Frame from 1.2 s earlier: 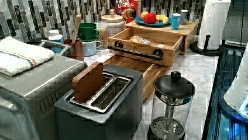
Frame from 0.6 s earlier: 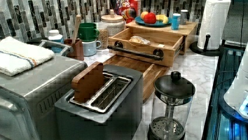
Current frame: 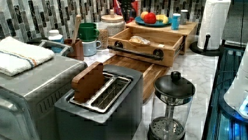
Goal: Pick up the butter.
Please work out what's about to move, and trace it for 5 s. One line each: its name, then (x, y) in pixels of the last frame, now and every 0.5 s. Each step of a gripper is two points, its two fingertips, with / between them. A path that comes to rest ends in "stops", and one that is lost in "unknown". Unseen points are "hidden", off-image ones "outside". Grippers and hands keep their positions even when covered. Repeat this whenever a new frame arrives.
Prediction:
black robot gripper: (126, 22)/(131, 17) (139, 19)/(145, 15) (145, 14)/(157, 12) (147, 16)/(164, 16) (146, 22)/(165, 22) (147, 28)/(165, 30) (147, 36)/(164, 39) (149, 42)/(165, 46) (152, 45)/(165, 48) (155, 46)/(162, 47) (156, 46)/(163, 47)

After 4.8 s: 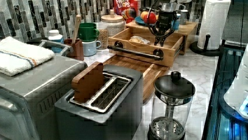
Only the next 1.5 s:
pale stick of butter: (158, 49) (158, 47) (157, 39) (159, 33)
black robot gripper: (155, 46)/(162, 47) (156, 44)/(163, 46) (154, 36)/(161, 38) (157, 29)/(164, 31)

